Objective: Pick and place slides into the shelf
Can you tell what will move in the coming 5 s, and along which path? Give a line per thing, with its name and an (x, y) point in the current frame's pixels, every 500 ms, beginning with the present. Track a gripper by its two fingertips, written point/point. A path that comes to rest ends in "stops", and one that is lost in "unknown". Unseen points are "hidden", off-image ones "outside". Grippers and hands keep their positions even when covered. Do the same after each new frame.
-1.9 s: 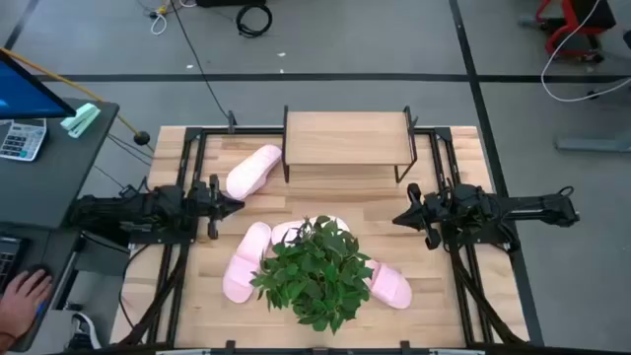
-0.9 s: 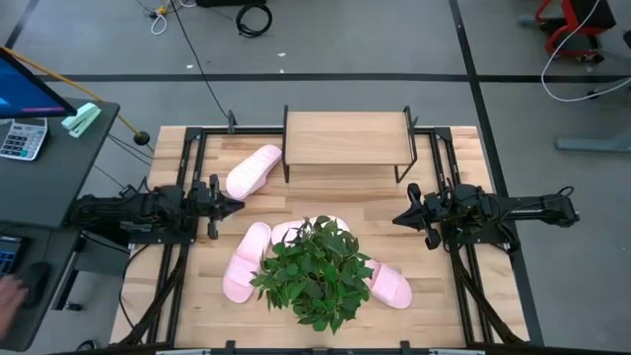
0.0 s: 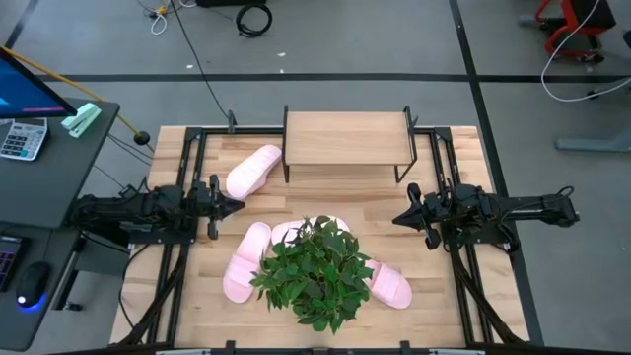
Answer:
robot's left gripper: (245, 204)/(245, 205) (245, 203)/(245, 206) (245, 204)/(245, 205) (245, 204)/(245, 205) (245, 203)/(245, 206) (245, 204)/(245, 205) (245, 204)/(245, 205) (245, 203)/(245, 206) (245, 200)/(245, 202) (244, 198)/(244, 199) (245, 220)/(245, 220)

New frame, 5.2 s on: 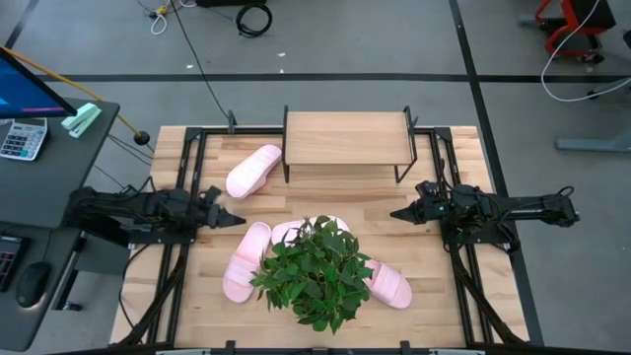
pink slide sandal: (377, 280) (377, 280) (377, 280) (377, 280) (377, 280) (377, 280) (377, 280) (375, 281) (388, 265) (414, 236) (394, 169)
robot's left gripper: (246, 221)/(246, 221) (247, 219)/(249, 219) (248, 215)/(249, 216) (248, 210)/(249, 211) (248, 210)/(249, 211) (248, 209)/(249, 211) (248, 209)/(249, 211) (248, 207)/(249, 210) stops
robot's right gripper: (390, 215)/(390, 215) (396, 235)/(396, 234) (424, 275)/(424, 273) (415, 279)/(421, 277) (416, 301)/(422, 299) (408, 300)/(419, 297) (394, 290)/(404, 289) (398, 286)/(399, 285) (410, 294)/(411, 293) (444, 231)/(445, 231) (422, 186)/(423, 186)

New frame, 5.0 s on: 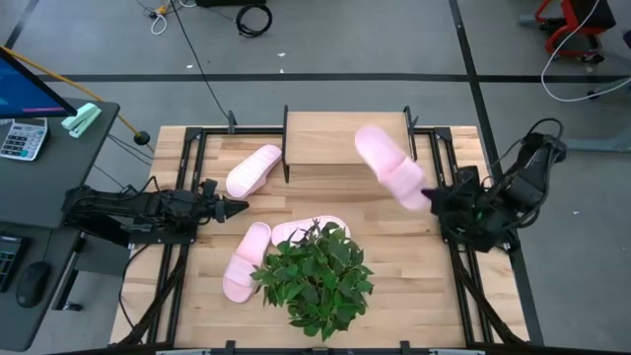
pink slide sandal: (394, 169) (382, 142) (385, 141) (389, 140) (391, 139) (390, 140) (391, 141) (393, 143) (393, 144) (393, 144) (388, 142)
robot's right gripper: (422, 186)/(423, 186) (398, 173)/(399, 173) (404, 167)/(406, 167) (408, 163)/(410, 164) (401, 169)/(402, 169) (400, 168)/(403, 170) (399, 168)/(405, 170) (396, 168)/(407, 172) (390, 170)/(405, 175) (388, 169)/(400, 174) (390, 170)/(397, 172)

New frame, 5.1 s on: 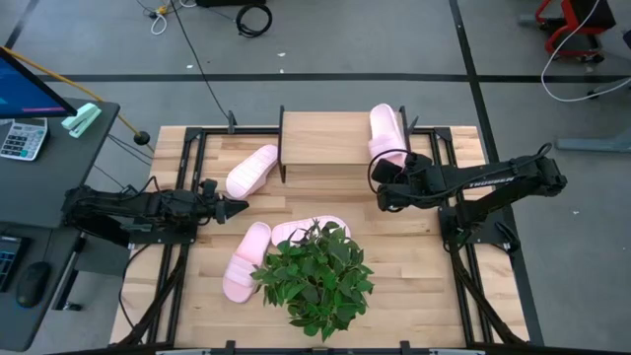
robot's left gripper: (247, 203)/(249, 205) (247, 203)/(249, 205) (247, 203)/(249, 205) (247, 203)/(249, 205) (247, 203)/(249, 205) (247, 204)/(249, 206) (249, 213)/(249, 215) (247, 216)/(246, 217) (245, 234)/(244, 237) (211, 249)/(215, 253) (217, 264)/(221, 266)
robot's right gripper: (391, 169)/(396, 172) (391, 169)/(393, 170) (394, 169)/(397, 170) (390, 170)/(400, 174) (388, 177)/(403, 179) (412, 154)/(425, 158) (424, 159)/(435, 161) (421, 162)/(433, 162) (420, 162)/(432, 163) (412, 166)/(425, 166) (413, 166)/(426, 166)

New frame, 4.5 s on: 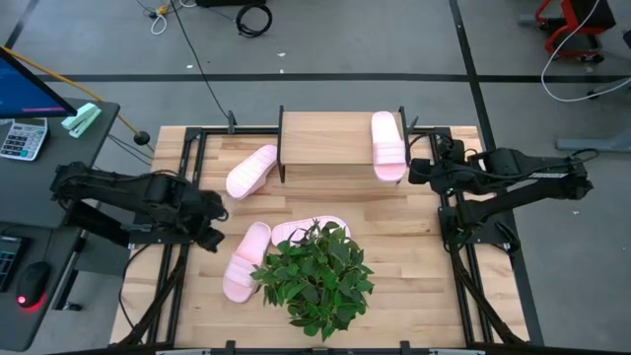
robot's left gripper: (211, 249)/(215, 253) (217, 264)/(221, 266) (224, 292)/(228, 293) (225, 309)/(231, 310) (222, 303)/(225, 303) (251, 305)/(253, 305) (254, 321)/(254, 321) (225, 302)/(226, 302) (231, 299)/(236, 304) (234, 307)/(239, 315) (236, 322)/(236, 324)
robot's right gripper: (412, 166)/(425, 166) (413, 166)/(426, 166) (414, 177)/(427, 172) stops

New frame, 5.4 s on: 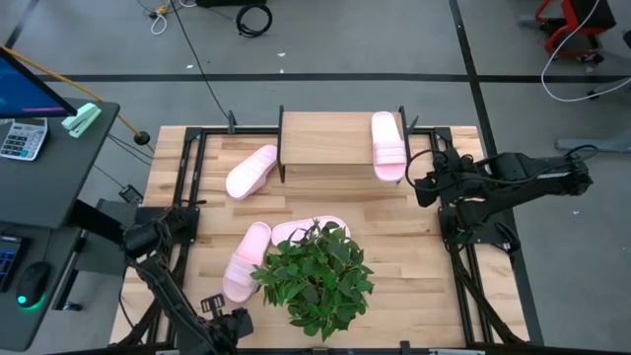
pink slide sandal: (246, 262) (246, 262) (246, 262) (246, 262) (246, 262) (246, 262) (246, 262) (247, 265) (247, 281) (247, 296) (247, 306)
robot's left gripper: (226, 328)/(226, 330) (224, 321)/(226, 326) (224, 302)/(228, 318) (238, 300)/(241, 317) (241, 296)/(244, 312) (239, 292)/(242, 305) (239, 293)/(241, 301) (238, 298)/(239, 301) (236, 303)/(237, 306) (247, 323)/(248, 326) (237, 332)/(238, 335)

